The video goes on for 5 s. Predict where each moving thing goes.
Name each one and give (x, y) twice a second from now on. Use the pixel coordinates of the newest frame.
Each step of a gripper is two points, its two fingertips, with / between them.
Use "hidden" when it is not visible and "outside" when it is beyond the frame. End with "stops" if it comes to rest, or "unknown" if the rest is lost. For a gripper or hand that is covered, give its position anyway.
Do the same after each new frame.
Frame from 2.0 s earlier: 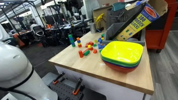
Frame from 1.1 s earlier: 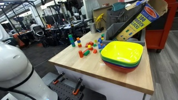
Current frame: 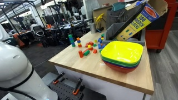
gripper: (81, 15)/(73, 16) (81, 15)/(73, 16) (81, 15)/(73, 16) (81, 15)/(73, 16) (83, 16)/(76, 16) (88, 22)/(81, 21) (95, 26)/(89, 25) (101, 33)/(95, 32) (100, 38)/(94, 36) (99, 41)/(92, 40) (98, 42)/(92, 41)

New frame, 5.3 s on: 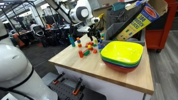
gripper: (99, 42)/(93, 41) (101, 44)/(94, 43) (104, 41)/(97, 41) (104, 42)/(98, 43) (105, 43)/(98, 44) (105, 45)/(99, 46) (106, 45)/(99, 45) (106, 44)/(100, 44) (107, 45)/(101, 45) (105, 46)/(100, 46) (104, 46)/(99, 45)

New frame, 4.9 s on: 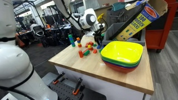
long blue block: (99, 47) (99, 46) (99, 46) (99, 46) (100, 46) (100, 46) (100, 46) (100, 46) (96, 47) (93, 47) (93, 46)
gripper: (105, 46)/(99, 45) (104, 46)/(99, 45) (106, 46)/(100, 45) (106, 46)/(100, 45) (106, 44)/(100, 43) (107, 45)/(101, 44) (107, 45)/(101, 44) (107, 46)/(101, 45) (102, 49)/(97, 48) (97, 48)/(93, 45) (99, 38)/(94, 35)

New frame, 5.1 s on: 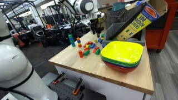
red cube: (97, 48) (97, 48) (97, 48) (97, 48) (97, 48) (97, 48) (97, 48) (97, 48) (98, 48) (97, 43) (94, 36)
gripper: (99, 37)/(94, 34) (99, 39)/(93, 37) (101, 41)/(93, 40) (102, 42)/(94, 42) (102, 45)/(94, 45) (102, 46)/(94, 46) (102, 48)/(95, 48) (101, 49)/(96, 49) (100, 49)/(98, 49) (99, 44)/(97, 44) (96, 36)/(93, 36)

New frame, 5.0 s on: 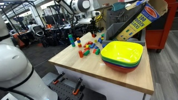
red cube: (94, 36) (89, 32) (86, 30) (82, 29) (79, 29) (78, 30) (79, 32) (79, 32) (79, 33) (79, 33) (78, 35)
gripper: (96, 36)/(93, 36) (91, 33)/(89, 32) (88, 31)/(86, 30) (84, 30)/(82, 29) (81, 30)/(79, 29) (80, 31)/(78, 31) (81, 33)/(79, 32) (81, 34)/(79, 33) (81, 34)/(79, 34) stops

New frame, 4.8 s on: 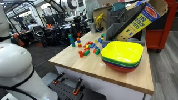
red cube: (79, 34) (77, 36) (76, 37) (76, 37) (76, 37) (76, 37) (74, 44) (72, 47) stops
gripper: (81, 35)/(79, 35) (79, 37)/(77, 36) (78, 38)/(76, 37) (78, 37)/(76, 37) (78, 37)/(76, 37) (78, 37)/(76, 37) (79, 37)/(75, 36) (79, 37)/(75, 36) (79, 40)/(75, 38) (77, 44)/(71, 43) (75, 46)/(68, 45)

